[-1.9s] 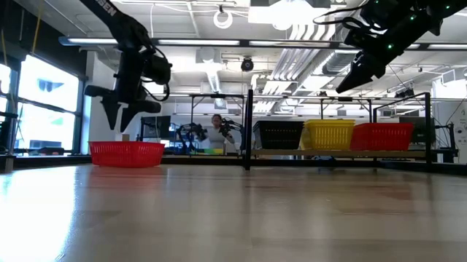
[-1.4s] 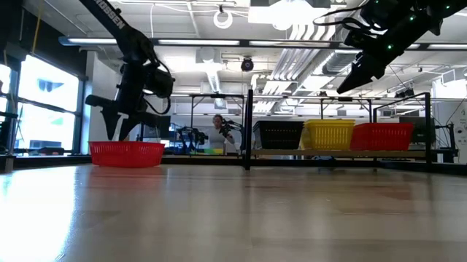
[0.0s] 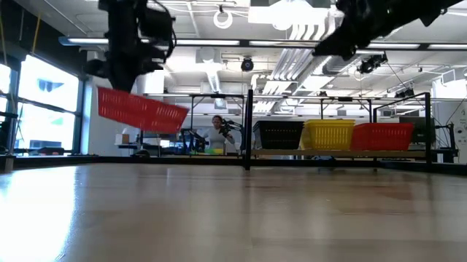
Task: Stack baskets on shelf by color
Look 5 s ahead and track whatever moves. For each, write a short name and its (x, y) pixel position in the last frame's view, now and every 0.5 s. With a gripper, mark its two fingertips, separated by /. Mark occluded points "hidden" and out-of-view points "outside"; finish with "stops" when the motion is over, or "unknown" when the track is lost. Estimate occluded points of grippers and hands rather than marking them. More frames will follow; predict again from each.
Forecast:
red plastic basket: (141, 111) (143, 59) (144, 42) (154, 48) (173, 49) (199, 38) (222, 35) (256, 49) (304, 76) (336, 67) (355, 64)
robot's left gripper: (124, 102)/(124, 102) (124, 74)/(124, 74) (128, 62)/(129, 62) (116, 77)/(116, 77) (133, 78)/(133, 78) (150, 73)/(150, 73) (180, 66)/(181, 65) (186, 82)/(196, 72) (222, 85)/(229, 76) (225, 89)/(231, 81) (226, 92)/(231, 85)
robot's right gripper: (316, 53)/(314, 56) outside/(309, 2) outside outside outside outside (293, 10)/(280, 16) (290, 20)/(290, 20) (325, 54)/(325, 54) (352, 62)/(352, 62) (356, 65)/(356, 65)

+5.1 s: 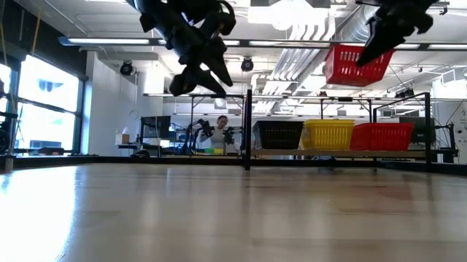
red plastic basket: (358, 64) (369, 72) (373, 98) (375, 102) (374, 108) (374, 114) (374, 117) (374, 118) (377, 120) (381, 127) (381, 133)
robot's right gripper: (357, 66)/(357, 66) (373, 75)/(373, 75) (380, 103)/(380, 103) (384, 106)/(384, 106) (384, 113)/(384, 113) (383, 117)/(383, 117) (383, 117)/(383, 117) (381, 116)/(381, 116) (382, 114)/(379, 112) (383, 110)/(382, 109) (381, 108)/(380, 109)

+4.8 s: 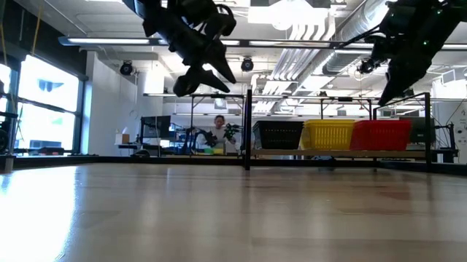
robot's left gripper: (229, 91)/(234, 84) (232, 88)/(237, 81) (232, 88)/(237, 81) (233, 87)/(238, 79) (229, 49)/(232, 42) (192, 26)/(191, 16) (144, 38)/(139, 29) (120, 47)/(114, 37) (120, 64)/(115, 56) (123, 69)/(118, 61) (123, 69)/(118, 61)
robot's right gripper: (381, 104)/(380, 105) (384, 121)/(384, 122) (388, 127)/(388, 128) (387, 117)/(387, 119) (340, 60)/(341, 64) (316, 20)/(318, 27) outside/(315, 7) outside outside outside (365, 33)/(366, 39)

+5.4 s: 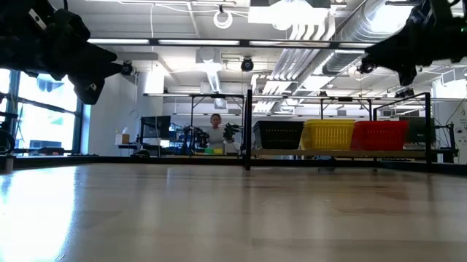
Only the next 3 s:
robot's right gripper: (364, 51)/(363, 58) (359, 78)/(358, 83) stops

